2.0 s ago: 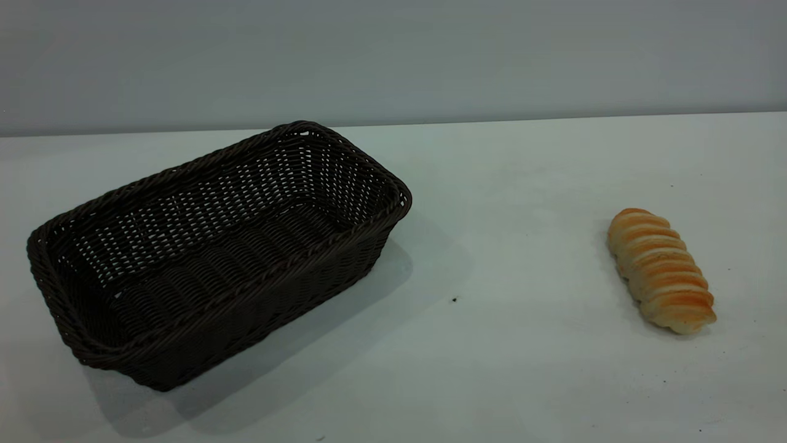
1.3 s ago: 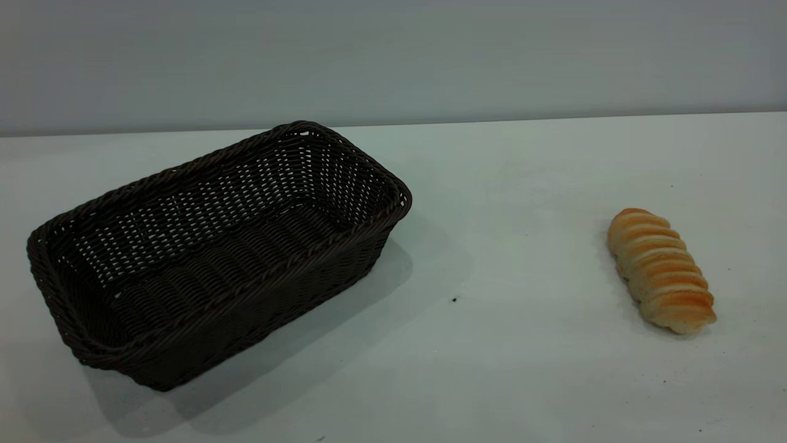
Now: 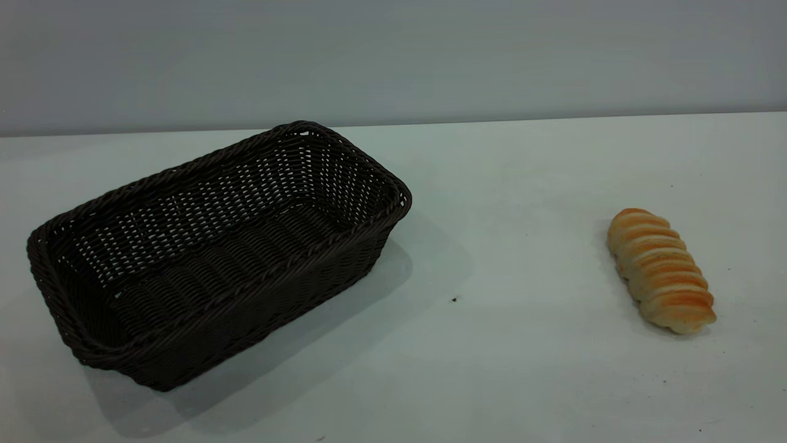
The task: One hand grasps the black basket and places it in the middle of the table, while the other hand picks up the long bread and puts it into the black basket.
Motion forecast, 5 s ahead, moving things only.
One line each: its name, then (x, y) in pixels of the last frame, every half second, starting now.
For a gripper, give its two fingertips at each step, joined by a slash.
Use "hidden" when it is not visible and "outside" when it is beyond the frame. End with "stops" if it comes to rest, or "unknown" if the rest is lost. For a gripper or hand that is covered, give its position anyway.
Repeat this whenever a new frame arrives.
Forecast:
black wicker basket: (219, 253) (219, 253) (219, 253) (219, 253) (219, 253) (219, 253) (230, 250) (274, 250) (346, 261) (354, 258) (371, 279)
robot's left gripper: outside outside outside outside outside/(65, 286) (31, 306)/(92, 290) (77, 324)/(132, 307) (121, 299)/(137, 295) (193, 268)/(207, 267) (202, 261)/(216, 260) (202, 270)/(232, 269)
robot's right gripper: outside outside outside outside outside outside outside outside outside (750, 145)/outside (689, 194)/(734, 186)

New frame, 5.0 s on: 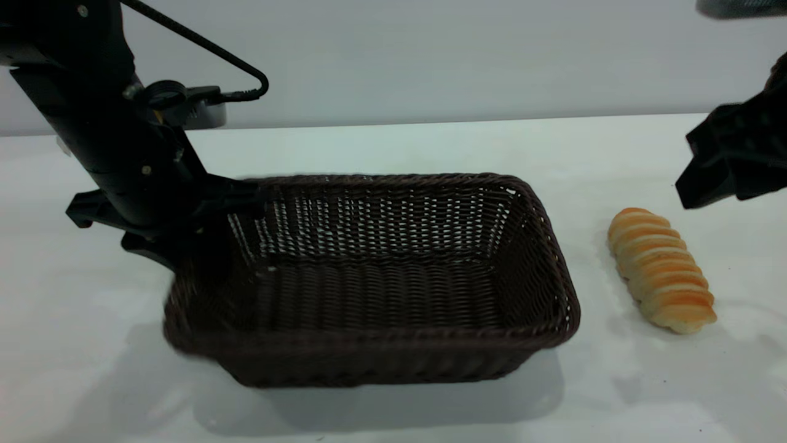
long ridged bread: (660, 271) (660, 271) (660, 271) (668, 252) (703, 159) (520, 154) (482, 246) (481, 286) (481, 297) stops
robot's left gripper: (202, 270)/(232, 269) (169, 272)/(227, 275) (121, 115)/(186, 114) outside outside outside outside outside outside outside outside
robot's right gripper: (689, 194)/(734, 186) (672, 232)/(726, 220) (640, 259)/(688, 248) (666, 274)/(672, 273) (708, 147)/(711, 146) (531, 145)/(534, 143) (473, 212)/(486, 204) (469, 171)/(495, 155) (667, 30)/(696, 21) outside outside

